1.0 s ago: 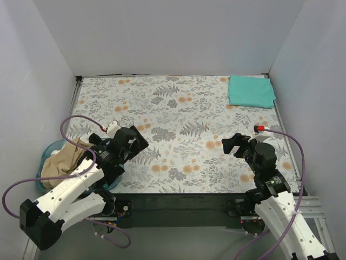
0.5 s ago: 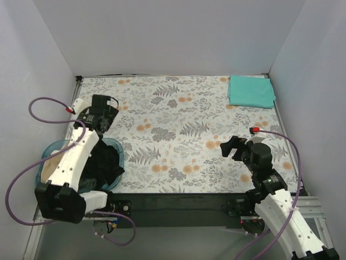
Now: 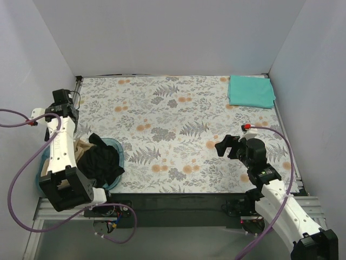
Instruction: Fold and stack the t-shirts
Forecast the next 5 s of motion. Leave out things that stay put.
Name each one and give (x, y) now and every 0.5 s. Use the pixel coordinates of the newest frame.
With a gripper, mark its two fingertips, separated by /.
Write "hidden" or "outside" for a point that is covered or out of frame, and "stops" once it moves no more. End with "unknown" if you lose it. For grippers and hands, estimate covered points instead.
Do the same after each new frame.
tan t-shirt: (65, 162) (65, 162) (64, 148) (88, 118) (148, 116) (212, 116) (190, 141) (187, 144) stops
robot's left gripper: (67, 142)/(70, 122) (74, 148)/(74, 147) (59, 124)/(59, 122) (94, 80)/(95, 78) (171, 82)/(173, 82) (209, 85)/(210, 86) (134, 137)/(149, 130) (145, 151)/(160, 142) (144, 169)/(160, 161) (152, 161)/(157, 158) (149, 158)/(150, 157)
robot's right gripper: (216, 144)/(231, 144) (215, 143)/(230, 143) (215, 144)/(230, 144) (215, 143)/(230, 142) (216, 142)/(232, 141) (226, 142)/(243, 144) (227, 144)/(244, 146) (223, 149)/(239, 152) (225, 151)/(242, 154) (226, 151)/(243, 155) (226, 153)/(243, 157)

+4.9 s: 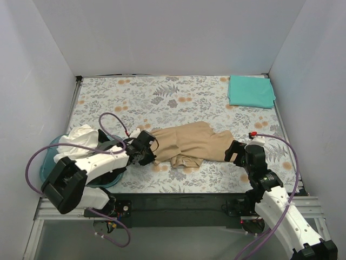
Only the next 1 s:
robot's left gripper: (152, 160)/(153, 159) (141, 162)/(142, 162) (138, 163)/(138, 163)

